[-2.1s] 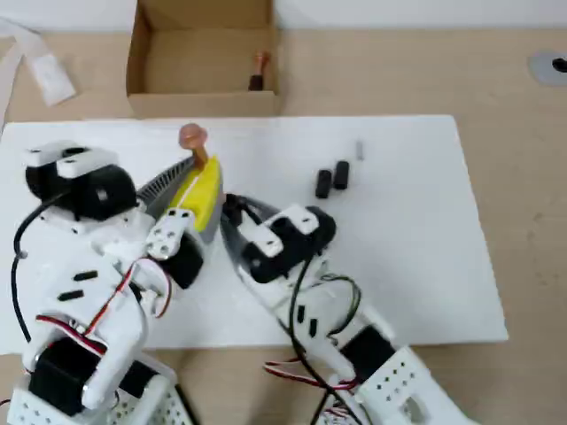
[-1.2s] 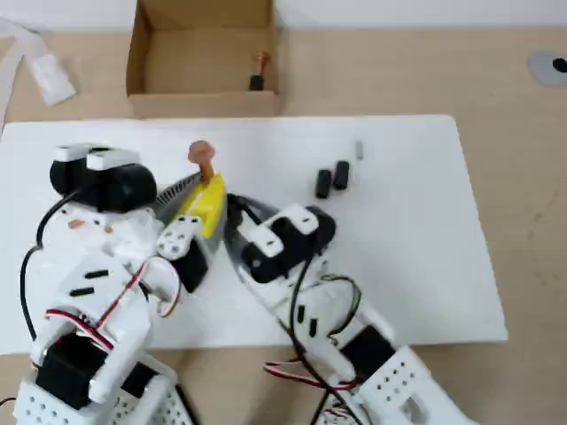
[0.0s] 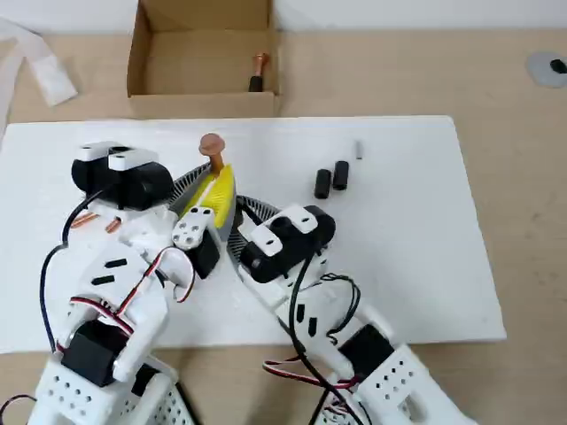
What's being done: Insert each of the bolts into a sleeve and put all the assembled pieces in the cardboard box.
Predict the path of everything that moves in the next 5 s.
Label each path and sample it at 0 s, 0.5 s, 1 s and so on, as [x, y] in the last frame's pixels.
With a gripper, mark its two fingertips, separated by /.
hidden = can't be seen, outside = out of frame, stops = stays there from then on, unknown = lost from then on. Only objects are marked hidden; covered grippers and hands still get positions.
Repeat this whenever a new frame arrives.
copper bolt: [219, 168] [216, 164] [228, 170] [230, 169] [222, 160] [226, 166] [225, 175] [225, 184] [225, 191] [206, 174] [206, 156]
left gripper: [213, 162]/[229, 165] [210, 157]/[226, 159] [222, 165]/[237, 168] [224, 164]/[239, 166] [216, 156]/[230, 158] [220, 162]/[234, 165] [219, 172]/[233, 174] [219, 181]/[233, 183] [218, 188]/[233, 191] [199, 169]/[214, 170] [199, 149]/[214, 150]

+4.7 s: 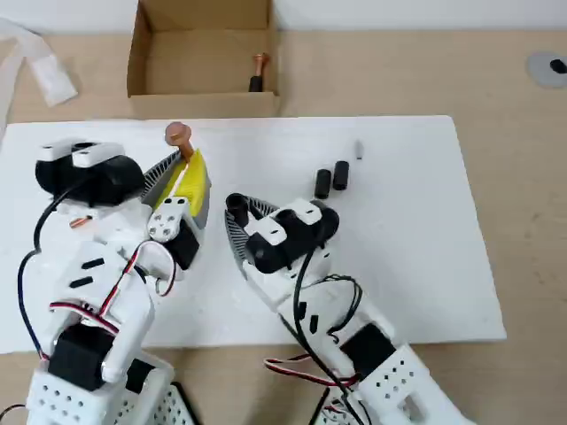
copper bolt: [190, 158] [221, 155] [222, 163] [224, 169] [229, 183] [236, 204] hidden hidden hidden [241, 86] [242, 87]
black sleeve: [237, 209] [239, 210] [239, 210] [239, 211] [240, 212] [241, 215] hidden hidden hidden hidden [243, 88]
left gripper: [182, 151]/[197, 151] [214, 147]/[229, 149] [215, 158]/[231, 159] [217, 166]/[232, 167] [218, 175]/[238, 177] [220, 189]/[246, 190] [159, 189]/[178, 189] [101, 188]/[109, 188] [106, 195]/[113, 195] [90, 201]/[114, 197] [85, 209]/[118, 223]
right gripper: [226, 212]/[245, 197] [229, 213]/[245, 197] [229, 214]/[245, 197] [230, 214]/[246, 197] [231, 214]/[247, 197] [233, 214]/[249, 197] [229, 136]/[244, 122] [228, 56]/[243, 47] [236, 78]/[251, 71] [237, 86]/[262, 76] [252, 97]/[280, 87]

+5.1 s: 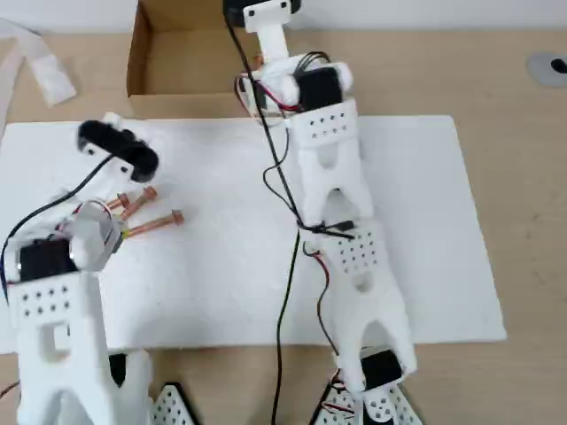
copper bolt: [101, 211] [101, 211] [100, 207] [98, 204] hidden [42, 170] [40, 201] [45, 231] stops
left gripper: [85, 211]/[119, 230] [89, 202]/[112, 223] [95, 197]/[111, 214] [97, 197]/[112, 210] [74, 177]/[89, 185] [34, 170]/[51, 172] [31, 195]/[48, 194] [39, 221]/[58, 217] [38, 229]/[59, 224] stops
right gripper: [255, 99]/[283, 90] [292, 108]/[320, 102] [299, 110]/[328, 104] [299, 110]/[328, 104] [297, 110]/[325, 104] [303, 126]/[331, 119] [300, 198]/[331, 189] [299, 232]/[333, 223] [298, 240]/[332, 231] [304, 238]/[328, 233] [304, 234]/[324, 228]

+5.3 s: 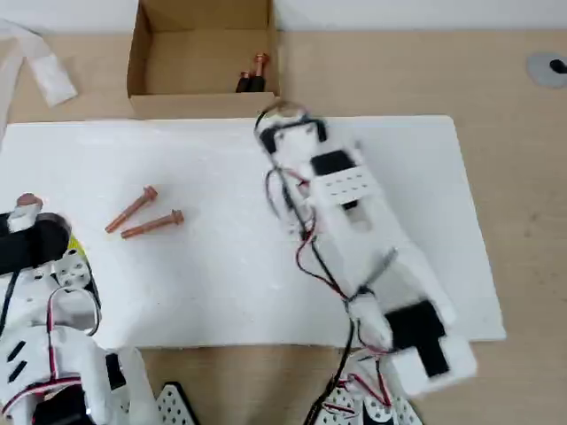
copper bolt: [40, 230] [43, 213] [111, 196] [192, 194] [219, 195] [218, 191] [219, 193] [221, 195] [214, 190] [215, 188] [229, 201]
black sleeve: [310, 227] hidden [276, 219] [254, 223] [240, 226] stops
left gripper: [34, 228]/[55, 222] [33, 199]/[49, 192] [103, 184]/[121, 179] [180, 183]/[199, 182] [205, 184]/[224, 186] [202, 180]/[222, 180] [203, 183]/[223, 182] [206, 184]/[226, 184] [200, 179]/[219, 178] [201, 178]/[220, 177] [217, 190]/[235, 192]
right gripper: [301, 230]/[321, 224] [290, 230]/[309, 221] [273, 227]/[292, 215] [243, 226]/[261, 211] [229, 228]/[246, 212] [228, 230]/[246, 212] [227, 230]/[246, 212] [228, 230]/[246, 212] [226, 230]/[245, 212] [226, 230]/[245, 212] [231, 230]/[248, 212]

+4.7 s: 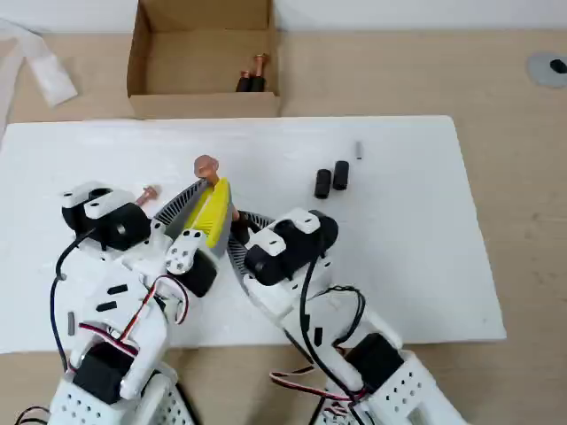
copper bolt: [220, 189] [235, 209] [247, 186] [259, 152] hidden hidden hidden hidden [235, 73] stops
black sleeve: [239, 227] [244, 227] [252, 200] [261, 165] hidden hidden hidden hidden hidden hidden [255, 74]
left gripper: [206, 179]/[224, 179] [225, 198]/[242, 201] [197, 211]/[215, 212] [158, 222]/[177, 221] [110, 215]/[129, 212] [91, 204]/[105, 200] [93, 203]/[107, 201] [97, 195]/[117, 195] [102, 188]/[128, 189] [112, 189]/[137, 195] [122, 191]/[147, 202]
right gripper: [228, 230]/[245, 212] [233, 230]/[251, 211] [240, 200]/[258, 184] [248, 162]/[267, 151] [229, 73]/[247, 63] [227, 52]/[243, 43] [234, 77]/[252, 66] [237, 79]/[260, 59] [239, 81]/[268, 51] [259, 90]/[290, 65] [278, 98]/[311, 79]

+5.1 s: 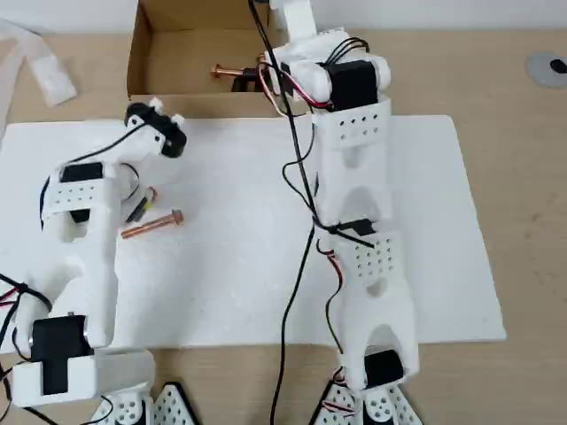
copper bolt: [131, 209] [141, 218] [147, 223] hidden [115, 195] hidden hidden hidden hidden hidden hidden
copper bolt: [152, 225] [154, 227] [161, 234] [172, 246] stops
black sleeve: hidden hidden hidden hidden [341, 175] hidden hidden [381, 172] [423, 169] [463, 166] [523, 174]
left gripper: [124, 191]/[149, 204] [137, 202]/[157, 213] [140, 202]/[157, 212] [127, 190]/[144, 198] [110, 190]/[129, 195] [109, 214]/[129, 221] [112, 218]/[132, 225] [112, 218]/[132, 225] [112, 218]/[132, 225] [115, 225]/[134, 233] [115, 225]/[134, 233]
right gripper: [282, 99]/[315, 81] [282, 99]/[315, 81] [286, 102]/[320, 86] [301, 112]/[334, 99] [316, 134]/[353, 127] [304, 171]/[352, 154] [300, 184]/[347, 163] [293, 196]/[338, 171] [287, 182]/[330, 164] [275, 168]/[319, 152] [260, 165]/[305, 149]

